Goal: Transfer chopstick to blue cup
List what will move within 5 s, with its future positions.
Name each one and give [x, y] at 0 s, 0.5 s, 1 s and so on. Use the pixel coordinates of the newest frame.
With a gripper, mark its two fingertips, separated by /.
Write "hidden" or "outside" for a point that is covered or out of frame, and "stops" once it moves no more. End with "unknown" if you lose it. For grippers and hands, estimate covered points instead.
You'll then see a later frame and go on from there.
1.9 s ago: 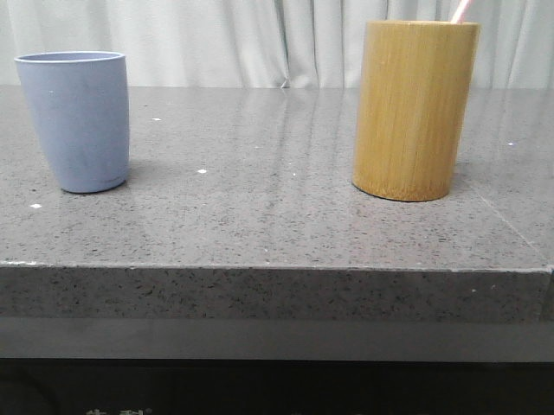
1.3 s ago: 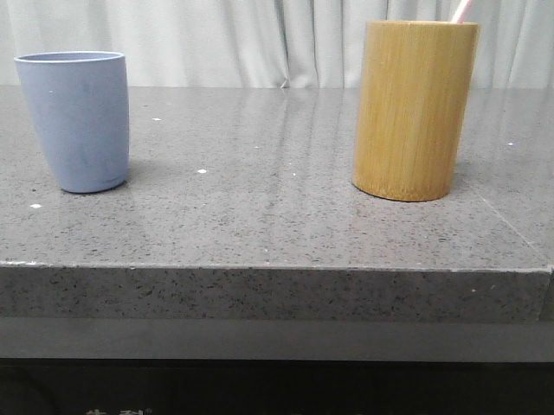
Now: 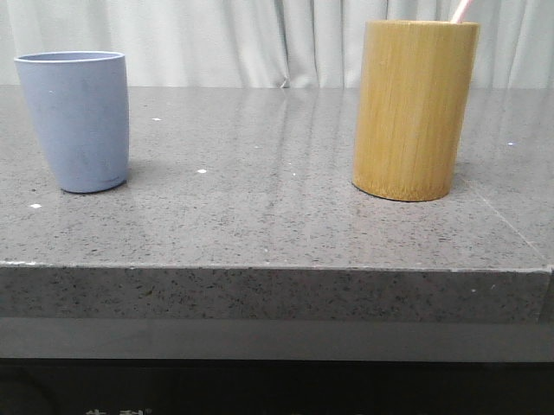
blue cup: [79, 120] [79, 120] [79, 120] [79, 120] [79, 120] [79, 120] [79, 120] [80, 120] [95, 96] [226, 93] [248, 111]
black gripper: outside outside outside outside outside outside [87, 74]/[164, 78] [120, 98]/[140, 100] [132, 75]/[146, 76] [262, 70]/[275, 70] [270, 81]/[308, 81]

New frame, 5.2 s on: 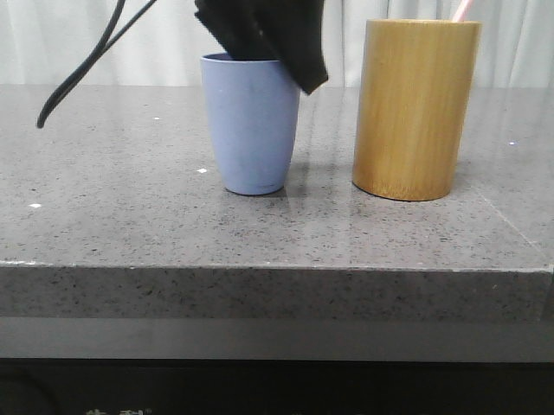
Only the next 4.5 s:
pink chopstick: [432, 71] [432, 71] [432, 71] [432, 71] [432, 71] [432, 71] [435, 68] [439, 46] [430, 10] hidden
black gripper: [267, 86]/[318, 86] [257, 10]/[325, 10] outside outside outside outside outside outside outside outside

